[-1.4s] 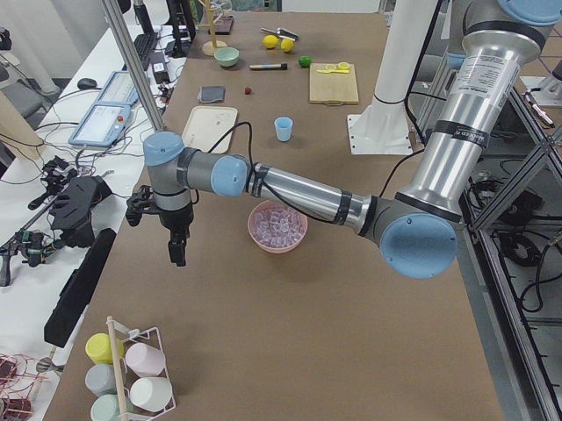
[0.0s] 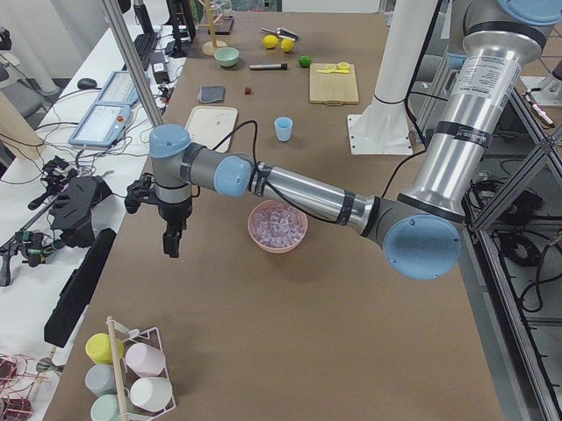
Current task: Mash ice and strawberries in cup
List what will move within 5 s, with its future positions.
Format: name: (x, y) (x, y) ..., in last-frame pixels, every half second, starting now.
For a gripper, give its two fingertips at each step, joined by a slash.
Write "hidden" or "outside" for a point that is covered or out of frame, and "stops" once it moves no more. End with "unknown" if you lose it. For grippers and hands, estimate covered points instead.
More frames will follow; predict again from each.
robot's left gripper: (174, 257)/(182, 231) (176, 261)/(183, 235) (177, 260)/(185, 234) (176, 254)/(184, 228) (181, 248)/(191, 223) (200, 217)/(216, 198) (226, 207)/(242, 189) (244, 221)/(262, 204) (258, 225)/(277, 210) (268, 224)/(282, 213) (274, 228)/(288, 217)

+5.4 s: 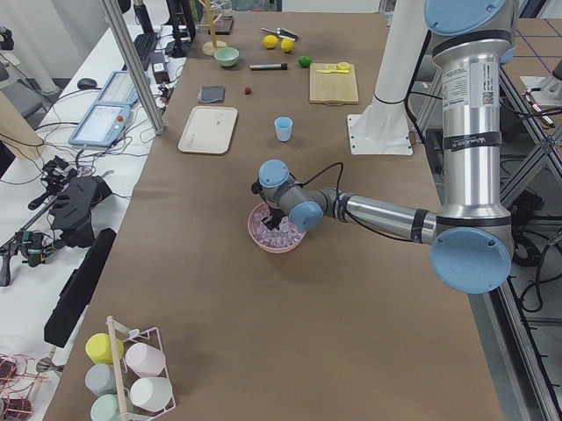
clear ice cube: (269, 229) (269, 229) (269, 229) (269, 229) (266, 223) (254, 206) (239, 187) (235, 168) (250, 149) (264, 130) (274, 117)
robot's left gripper: (277, 229)/(290, 219) (280, 229)/(289, 222) (278, 231)/(290, 222) (282, 228)/(287, 225) (280, 222)/(285, 219) (269, 217)/(274, 214) (254, 196)/(259, 192) (244, 162)/(249, 158) (260, 128)/(264, 124) (277, 116)/(281, 112) (283, 119)/(287, 115)

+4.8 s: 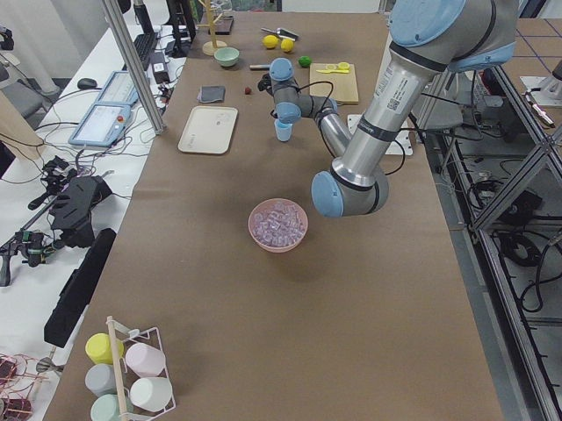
robot's left gripper: (282, 118)/(286, 114) (285, 120)/(288, 116) (283, 119)/(292, 111) (269, 114)/(285, 102) (235, 124)/(254, 114) (221, 158)/(242, 147) (225, 186)/(248, 175) (238, 207)/(262, 197) (253, 217)/(276, 207) (258, 220)/(281, 211) (259, 222)/(282, 214)

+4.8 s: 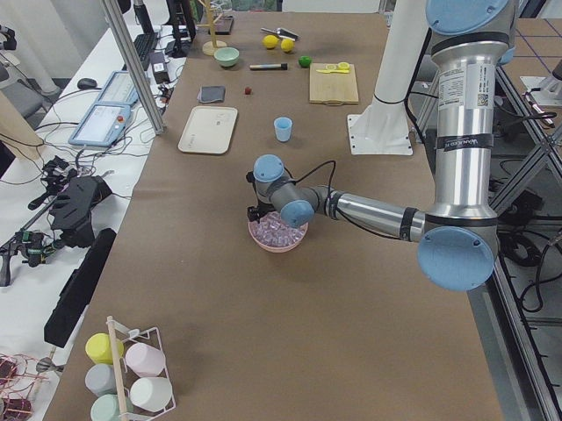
clear ice cube: (257, 219) (257, 219) (257, 219) (257, 219) (256, 218) (252, 211) (239, 188) (235, 163) (247, 134) (262, 125) (278, 118)
robot's left gripper: (258, 221)/(281, 213) (260, 223)/(283, 215) (262, 222)/(284, 214) (263, 223)/(284, 216) (270, 223)/(279, 220) (266, 219)/(275, 216) (254, 198)/(262, 194) (247, 163)/(255, 158) (260, 136)/(267, 131) (279, 121)/(285, 116) (286, 121)/(291, 116)

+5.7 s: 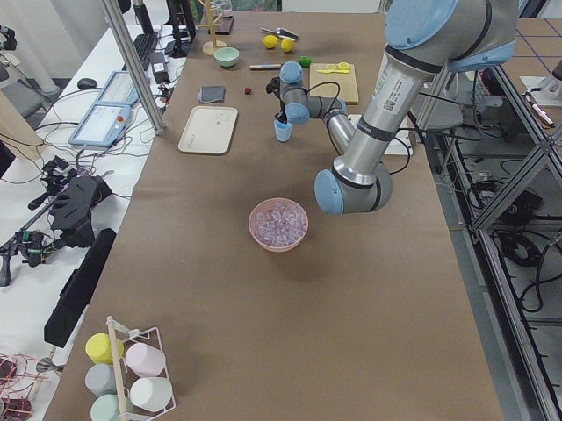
robot's left gripper: (285, 123)/(291, 119) (278, 122)/(291, 112) (257, 123)/(274, 111) (240, 140)/(259, 129) (233, 171)/(255, 162) (237, 208)/(261, 200) (251, 233)/(276, 224) (264, 241)/(290, 231) (273, 240)/(298, 231) (281, 240)/(304, 231) (286, 242)/(306, 235)

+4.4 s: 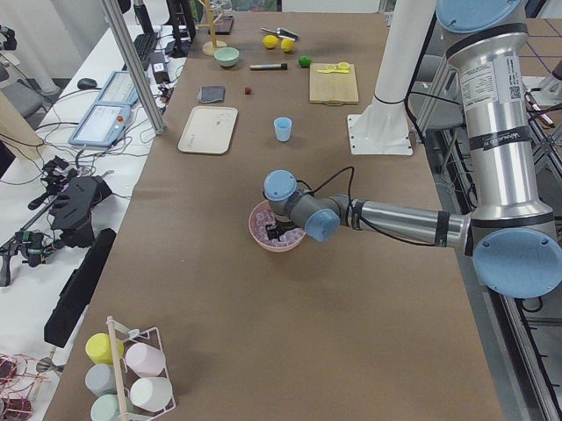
clear ice cube: (276, 239) (276, 239) (276, 239) (275, 237) (274, 232) (267, 210) (255, 176) (256, 151) (264, 131) (270, 114) hidden
robot's left gripper: (279, 240)/(304, 231) (285, 242)/(306, 235) (287, 243)/(306, 236) (289, 241)/(303, 236) (291, 236)/(299, 233) (284, 220)/(292, 217) (270, 180)/(277, 177) (271, 140)/(277, 135) (277, 123)/(282, 119) (280, 116)/(285, 112) (276, 121)/(281, 117)

